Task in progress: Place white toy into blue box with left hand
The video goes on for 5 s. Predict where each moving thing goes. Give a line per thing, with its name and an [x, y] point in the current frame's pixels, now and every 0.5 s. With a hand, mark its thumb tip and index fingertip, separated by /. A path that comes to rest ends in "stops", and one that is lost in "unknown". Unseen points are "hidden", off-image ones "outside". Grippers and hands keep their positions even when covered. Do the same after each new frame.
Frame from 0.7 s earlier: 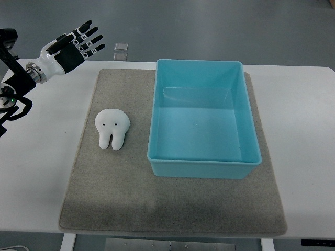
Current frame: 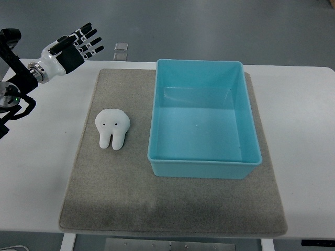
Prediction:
white tooth-shaped plush toy: [113, 127] [113, 127] [113, 127] [113, 127] [113, 127] [113, 127] [112, 127] [111, 126] [107, 119] [112, 79] [140, 58]
black and white robot hand: [75, 38]/[90, 24] [88, 56]/[96, 27] [94, 83]/[102, 43] [90, 120]/[109, 76] [99, 130]/[121, 89] [108, 138]/[130, 99] [112, 139]/[133, 105] [112, 134]/[127, 115] [110, 123]/[119, 109] [116, 84]/[124, 69] [144, 63]/[154, 48]

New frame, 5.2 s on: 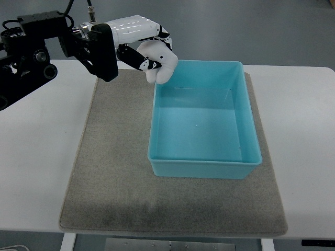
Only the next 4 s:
white tooth-shaped plush toy: [158, 60] [182, 88] [190, 97] [194, 100] [192, 102] stops
black and white robot hand: [161, 65]/[172, 50] [183, 93]/[197, 80] [181, 81]/[192, 56] [174, 59]/[179, 19] [145, 35]/[143, 1] [104, 24]/[111, 5] [88, 27]/[104, 11] [84, 30]/[99, 14] [87, 31]/[103, 16]

